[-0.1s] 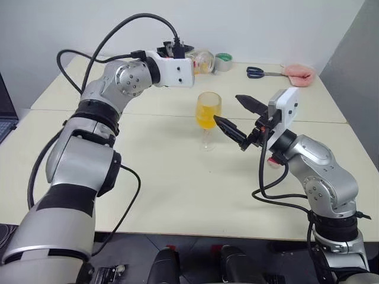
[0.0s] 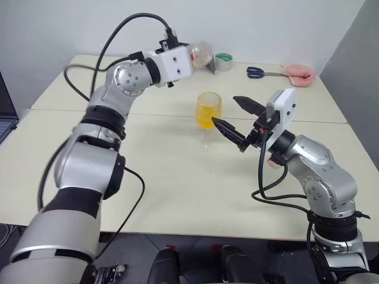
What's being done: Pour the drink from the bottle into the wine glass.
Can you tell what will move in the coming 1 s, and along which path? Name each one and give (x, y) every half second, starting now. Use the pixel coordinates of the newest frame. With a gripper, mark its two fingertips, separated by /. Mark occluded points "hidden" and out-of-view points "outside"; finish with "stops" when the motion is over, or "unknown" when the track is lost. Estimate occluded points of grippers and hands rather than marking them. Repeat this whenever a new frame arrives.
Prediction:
clear bottle of orange drink: (187, 60) (160, 88) (133, 115)
left gripper: (189, 44)/(187, 66) (156, 75)/(165, 89) (124, 106)/(142, 111)
right gripper: (211, 117)/(233, 97) (212, 136)/(229, 114) (212, 155)/(225, 131)

